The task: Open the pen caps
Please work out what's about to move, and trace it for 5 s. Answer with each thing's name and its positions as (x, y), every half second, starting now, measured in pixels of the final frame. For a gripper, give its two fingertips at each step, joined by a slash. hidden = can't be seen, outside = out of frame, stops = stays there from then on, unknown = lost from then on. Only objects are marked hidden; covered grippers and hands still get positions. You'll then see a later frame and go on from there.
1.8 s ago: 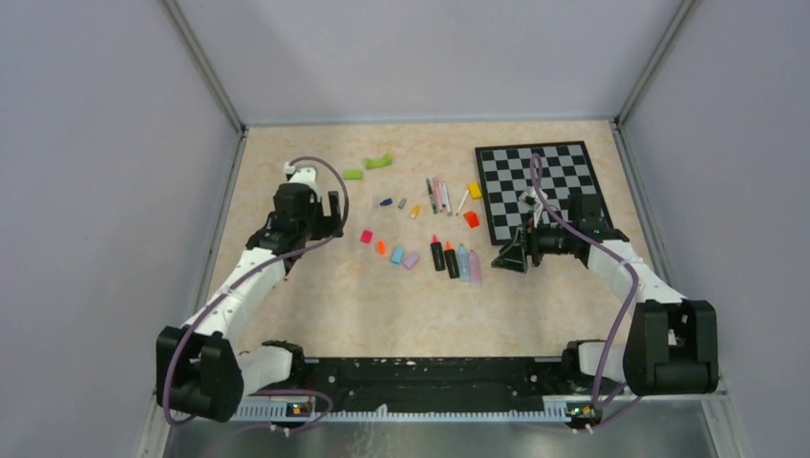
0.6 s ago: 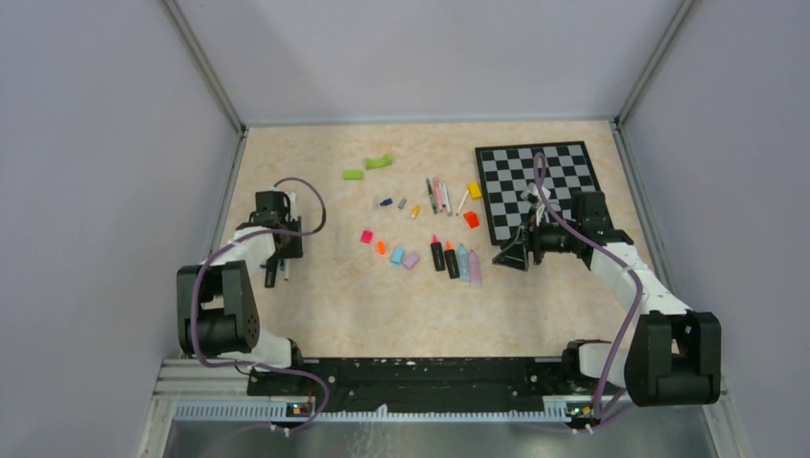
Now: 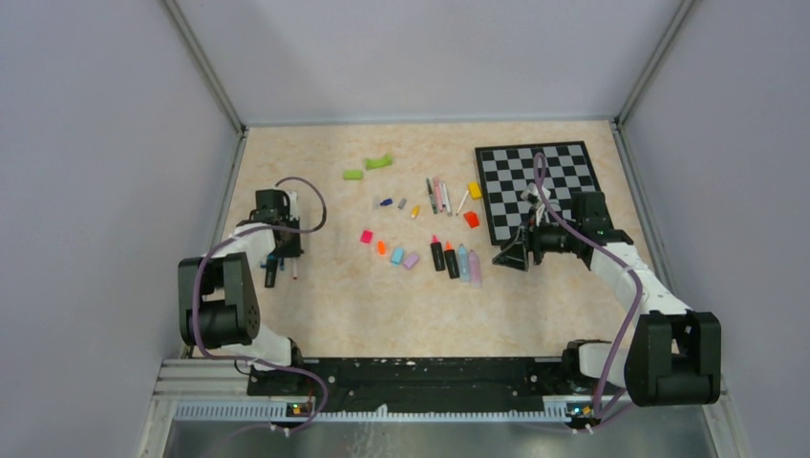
white marker with red tip: (295, 261) (310, 259) (357, 261) (404, 263) (453, 255) (473, 248) (477, 248) (477, 251) (478, 261) stops
red marker cap: hidden (311, 245) (358, 246) (406, 247) (454, 237) (473, 230) (478, 229) (478, 234) (478, 246) stops
robot's left gripper: (294, 255)/(298, 255) (312, 253)/(312, 253) (333, 241)/(333, 241) (396, 248)/(396, 248) (455, 248)/(455, 248) (475, 242)/(475, 242) (480, 239)/(480, 239) (464, 228)/(482, 242) (453, 230)/(469, 241) (475, 237)/(484, 243) (486, 247)/(487, 247)
robot's right gripper: (493, 259)/(500, 248) (493, 259)/(500, 248) (492, 264)/(497, 250) (492, 281)/(491, 261) (488, 291)/(484, 271) (474, 276)/(473, 263) (469, 265)/(469, 260) (470, 272)/(470, 272) (472, 280)/(472, 280) stops

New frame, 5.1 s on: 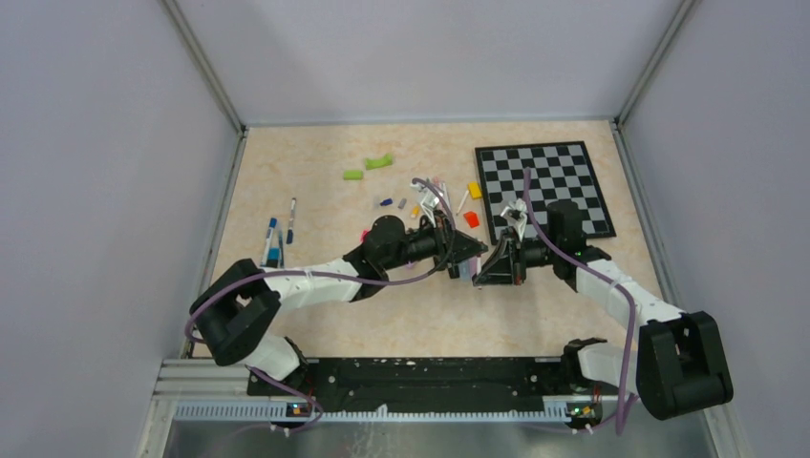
white marker with red tip: (478, 263) (476, 252) (471, 241) (467, 234) (463, 227) (461, 221) (458, 215) (447, 186) (433, 177) (453, 228) (463, 242)
red marker cap: (478, 249) (477, 237) (472, 226) (465, 219) (461, 211) (459, 204) (457, 197) (440, 169) (419, 163) (445, 212) (459, 228)
robot's left gripper: (486, 245)/(487, 246) (476, 228)/(477, 228) (473, 218)/(474, 218) (467, 212)/(468, 213) (459, 202)/(461, 202) (458, 194)/(459, 194) (457, 189)/(458, 189) (454, 180)/(455, 180) (418, 150)/(418, 151) (446, 204)/(447, 204) (462, 223)/(463, 224)
robot's right gripper: (472, 280)/(471, 280) (469, 266)/(469, 265) (467, 256)/(467, 256) (463, 252)/(463, 251) (460, 244)/(460, 243) (458, 238)/(458, 237) (457, 235)/(457, 234) (458, 229)/(459, 229) (470, 283)/(466, 262) (470, 259)/(470, 235) (460, 253)/(461, 240)

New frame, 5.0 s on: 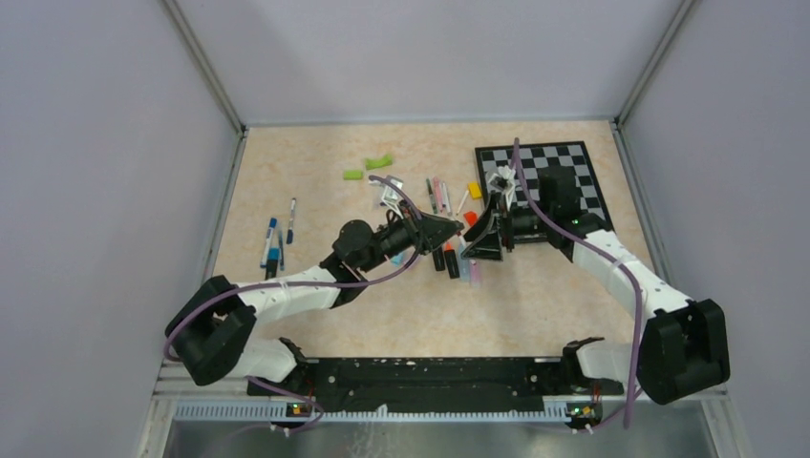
white marker with red tip: (463, 242) (463, 245) (470, 263) (488, 257) (493, 265) (482, 275) stops
red marker cap: (459, 228) (461, 230) (408, 143) (412, 189) (425, 260) (420, 267) hidden hidden (418, 267) stops
robot's left gripper: (462, 223)/(462, 223) (462, 223)/(462, 224) (388, 112)/(389, 112) (411, 188)/(412, 188) (426, 259)/(427, 259) (421, 263)/(422, 264) (415, 261)/(423, 263) (409, 261)/(418, 263) (412, 259)/(420, 260) (393, 238)/(404, 241) (292, 223)/(318, 221)
robot's right gripper: (460, 253)/(461, 240) (457, 252)/(457, 252) (462, 268)/(462, 268) (482, 252)/(482, 251) (490, 261)/(492, 261) (483, 266)/(491, 266) (486, 252)/(495, 250) (487, 250)/(496, 248) (487, 250)/(496, 248) (489, 255)/(497, 247) (491, 256)/(498, 247)

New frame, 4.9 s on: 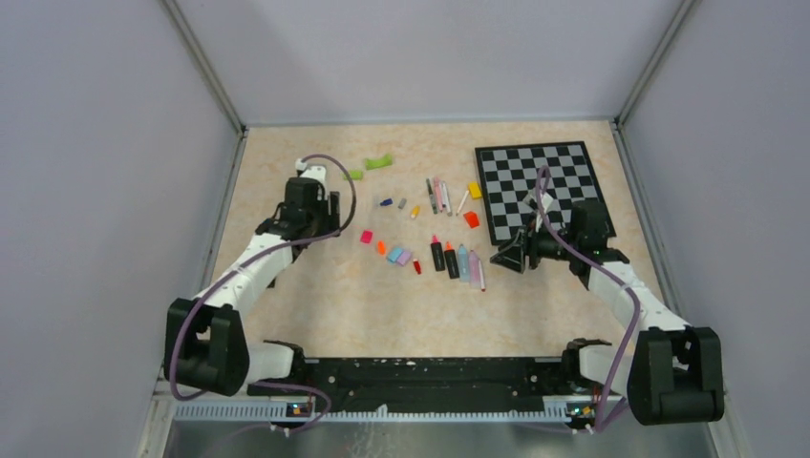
white marker with blue ends: hidden (268, 243) (268, 243) (269, 241) (279, 238) (302, 234) (324, 230) (373, 233) (438, 240) (463, 235) (470, 237)
blue marker cap: hidden hidden hidden hidden hidden hidden hidden (375, 207) (438, 213) (461, 208) (467, 209)
thin blue pen: hidden (281, 249) (281, 249) (284, 249) (290, 248) (293, 247) (296, 246) hidden (297, 245) stops
black highlighter with blue cap: (271, 268) (271, 268) (271, 268) (274, 268) (279, 269) (282, 269) (286, 270) hidden (287, 271) stops
robot's left gripper: (309, 223)/(335, 223) (261, 226)/(282, 222) (259, 238)/(272, 235) (266, 245)/(274, 244) (271, 241)/(274, 240) (278, 242)/(281, 241) (296, 226)/(298, 225) (377, 231)/(379, 231) (443, 243)/(444, 244) (468, 232)/(469, 232) (474, 233)/(476, 233)
robot's right gripper: (491, 257)/(498, 248) (492, 257)/(499, 247) (492, 257)/(499, 248) (492, 257)/(499, 248) (492, 257)/(499, 248) (492, 257)/(499, 248) (491, 260)/(497, 250) (490, 269)/(491, 257) (483, 264)/(483, 251) (470, 256)/(471, 251) (463, 253)/(464, 251)

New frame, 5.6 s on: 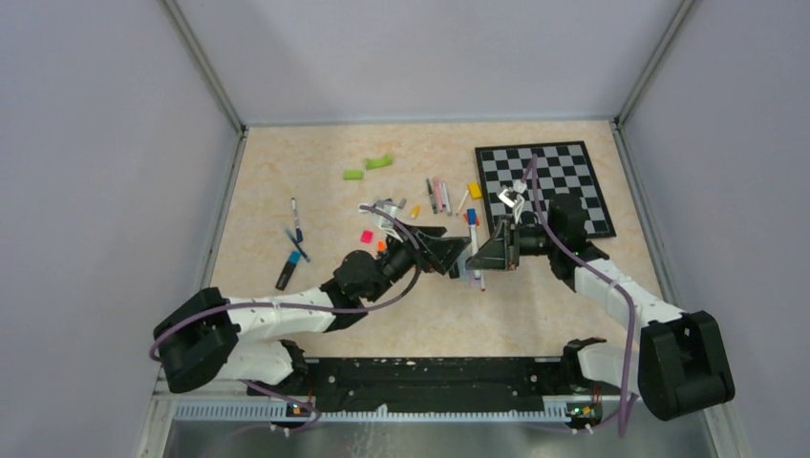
white marker with blue ends: (475, 244) (476, 253) (476, 254) (475, 257) (478, 264) (498, 245) (493, 252) (488, 259) stops
blue marker cap: (472, 216) (471, 226) hidden (466, 210) (426, 131) (421, 173) hidden hidden hidden hidden (423, 267)
robot's left gripper: (447, 227)/(468, 236) (458, 230)/(467, 233) (477, 228)/(483, 230) (480, 223)/(480, 223) (421, 108)/(422, 108) (423, 188)/(423, 188) (434, 257)/(434, 257) (427, 262)/(428, 262) (429, 255)/(430, 255) (424, 264)/(430, 264) (421, 259)/(429, 260)
robot's right gripper: (466, 263)/(466, 262) (468, 273)/(468, 272) (468, 273)/(468, 272) (468, 274)/(468, 273) (466, 287)/(466, 286) (494, 259)/(496, 258) (494, 268)/(495, 268) (492, 272)/(496, 271) (493, 269)/(499, 267) (499, 262)/(505, 260) (499, 260)/(505, 257)

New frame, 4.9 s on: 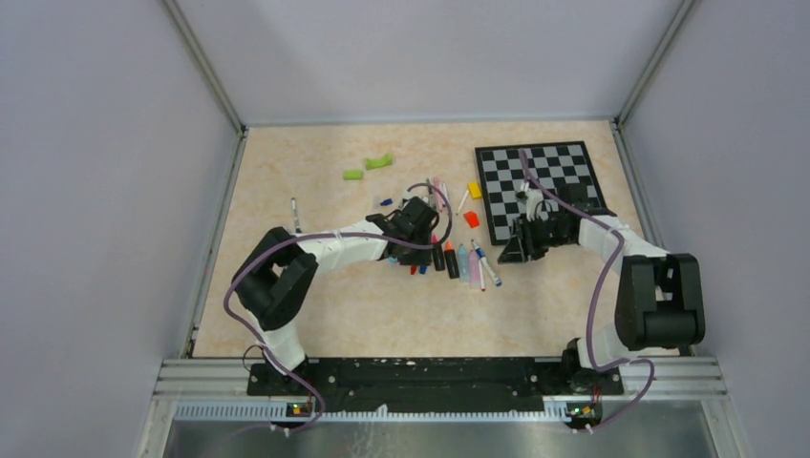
white pen with navy cap: (296, 220) (296, 220) hidden (296, 220) (296, 220) (297, 219) (305, 215) (350, 216) (435, 237) (472, 242) (486, 242)
robot's left gripper: (421, 263)/(429, 263) (375, 223)/(406, 228) (286, 232)/(320, 224) (286, 230)/(305, 226) (297, 226)/(305, 225) (297, 227)/(302, 227) (306, 223)/(306, 223) (350, 223)/(350, 223) (435, 246)/(435, 246) (475, 251)/(475, 251) (488, 250)/(488, 250)
robot's right gripper: (499, 260)/(505, 258) (500, 257)/(505, 252) (500, 255)/(504, 249) (500, 255)/(504, 249) (500, 255)/(504, 250) (499, 256)/(504, 250) (499, 263)/(502, 256) (507, 267)/(506, 250) (495, 249)/(492, 231) (483, 241)/(483, 236) (481, 235)/(482, 234)

